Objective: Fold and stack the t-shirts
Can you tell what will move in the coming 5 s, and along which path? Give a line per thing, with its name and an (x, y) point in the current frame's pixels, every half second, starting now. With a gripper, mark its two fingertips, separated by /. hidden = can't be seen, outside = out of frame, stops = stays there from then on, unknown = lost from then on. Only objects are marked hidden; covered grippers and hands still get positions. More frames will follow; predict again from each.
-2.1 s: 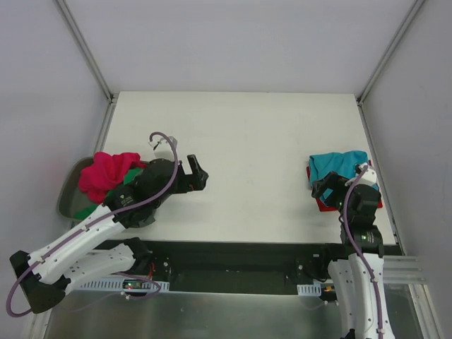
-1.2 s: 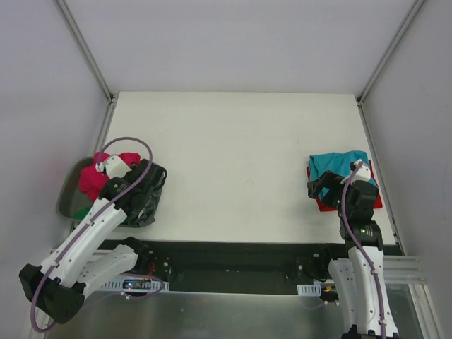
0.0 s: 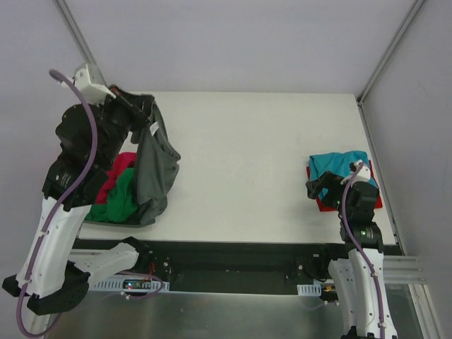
dark grey t-shirt: (154, 168) (207, 153) (205, 182) (210, 187) (207, 185) (202, 182) (218, 140) (228, 147) (233, 104) (244, 123) (244, 180)
robot's left gripper: (152, 96)/(153, 95) (239, 80)/(240, 80) (224, 148)/(224, 148) (203, 179)/(203, 179) (199, 180)/(200, 180) (191, 157)/(191, 157) (144, 95)/(145, 95) (174, 66)/(175, 66) (178, 25)/(179, 25) (194, 151)/(195, 151) (197, 202)/(216, 207)
robot's right gripper: (308, 183)/(328, 189) (302, 181)/(322, 185) (285, 178)/(300, 178) (251, 177)/(271, 176) (245, 189)/(262, 189) (254, 169)/(254, 169) (295, 107)/(295, 107) (289, 89)/(289, 89) (283, 34)/(283, 34) (292, 135)/(292, 135) (291, 198)/(312, 203)

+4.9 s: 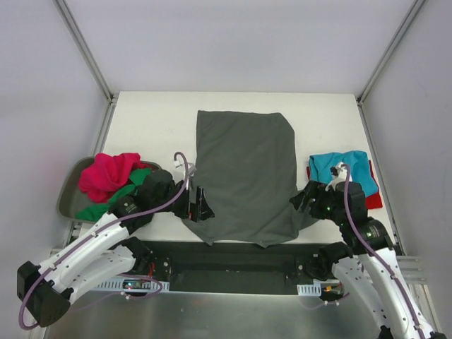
dark grey t-shirt: (244, 180) (244, 180) (241, 177) (231, 167) (228, 166) (228, 165) (225, 159) (227, 160) (227, 161) stops
robot's left gripper: (196, 207)/(214, 213) (200, 190)/(222, 189) (195, 186)/(217, 180) (200, 143)/(221, 138) (187, 149)/(210, 145) (184, 165)/(205, 158) (187, 129)/(205, 121) (178, 136)/(200, 129) (185, 192)/(208, 188) (181, 206)/(204, 200) (184, 195)/(206, 189)
robot's right gripper: (291, 200)/(310, 204) (279, 194)/(300, 198) (262, 205)/(282, 206) (211, 213)/(228, 210) (250, 159)/(269, 160) (260, 155)/(279, 157) (252, 190)/(272, 192) (273, 179)/(296, 184) (289, 194)/(310, 202) (292, 195)/(300, 200) (295, 190)/(295, 190)

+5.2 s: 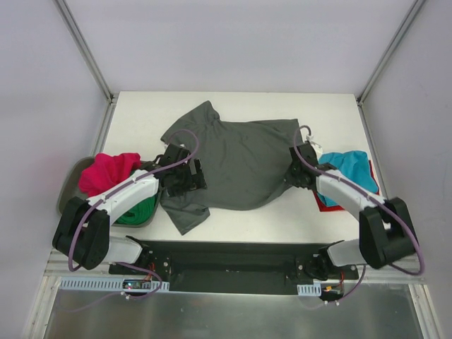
dark grey t-shirt: (225, 164) (225, 164) (225, 164) (225, 164) (225, 164) (226, 165) (229, 166) (229, 166) (229, 166) (230, 163) (232, 158)
robot's left gripper: (184, 192)/(206, 186) (182, 195)/(204, 189) (181, 197)/(204, 191) (181, 199)/(203, 193) (181, 201)/(203, 195) (181, 205)/(203, 198) (174, 224)/(192, 219) (180, 229)/(186, 227) (182, 232)/(183, 232) (186, 209)/(186, 209) (185, 178)/(185, 178)
robot's right gripper: (287, 179)/(288, 179) (275, 165)/(288, 169) (278, 179)/(287, 181) (280, 178)/(286, 179) (286, 180)/(286, 180) (300, 203)/(300, 203) (304, 208)/(304, 208) (304, 208)/(304, 208) (304, 210)/(304, 210) (303, 205)/(303, 205) (304, 184)/(304, 184)

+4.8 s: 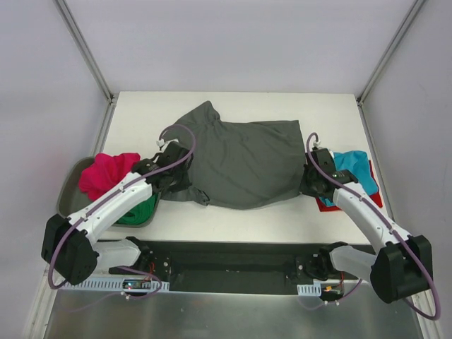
dark grey t-shirt: (232, 160) (232, 154) (232, 151) stops
robot's left gripper: (186, 186)/(187, 186) (181, 164)/(181, 164) (185, 146)/(185, 146) (187, 142)/(188, 142) (178, 137)/(200, 131) (190, 167)/(212, 162) (173, 169)/(194, 162) (171, 155)/(192, 146) (187, 164)/(209, 158) (177, 169)/(198, 161) (186, 115)/(207, 108)
robot's right gripper: (303, 191)/(303, 191) (306, 172)/(306, 172) (306, 165)/(306, 165) (305, 159)/(305, 159) (295, 147)/(318, 152) (268, 174)/(288, 178) (274, 174)/(294, 179) (276, 173)/(296, 178) (269, 177)/(289, 179) (264, 178)/(285, 179) (275, 135)/(296, 138)

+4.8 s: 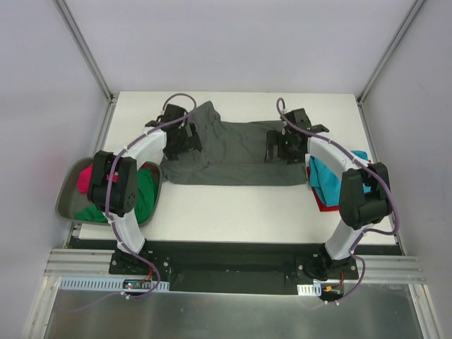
robot's left gripper: (179, 156)/(200, 149) (194, 86)/(214, 83) (199, 105)/(215, 98) (203, 107)/(211, 105) (208, 108)/(208, 108) (205, 93)/(206, 93) (206, 109)/(206, 109) (204, 111)/(205, 111) (203, 115)/(204, 115) (201, 121)/(202, 121) (196, 136)/(196, 136)
robot's right gripper: (267, 161)/(288, 162) (282, 117)/(303, 121) (282, 131)/(302, 136) (281, 134)/(300, 140) (281, 131)/(300, 137) (284, 109)/(304, 114) (286, 118)/(304, 124) (291, 118)/(301, 122) (297, 121)/(297, 121) (295, 125)/(295, 125) (298, 136)/(298, 136)

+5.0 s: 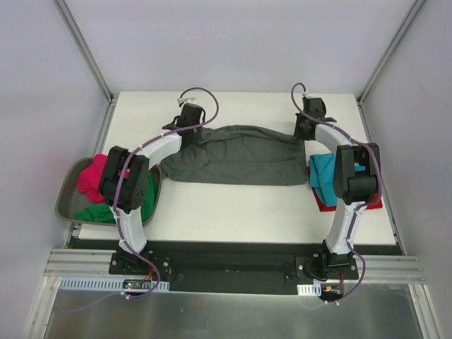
robot's left gripper: (195, 137)/(196, 137) (189, 143)/(190, 143) (186, 154)/(187, 154) (177, 157)/(201, 153) (202, 157)/(223, 154) (208, 182)/(228, 181) (188, 166)/(209, 162) (187, 169)/(197, 167) (191, 175)/(191, 175) stops
robot's right gripper: (298, 136)/(298, 136) (301, 135)/(301, 135) (301, 142)/(302, 142) (293, 146)/(316, 148) (284, 170)/(303, 175) (285, 176)/(304, 181) (283, 177)/(302, 182) (244, 166)/(264, 165) (210, 167)/(228, 157) (201, 167)/(212, 160) (200, 166)/(211, 159)

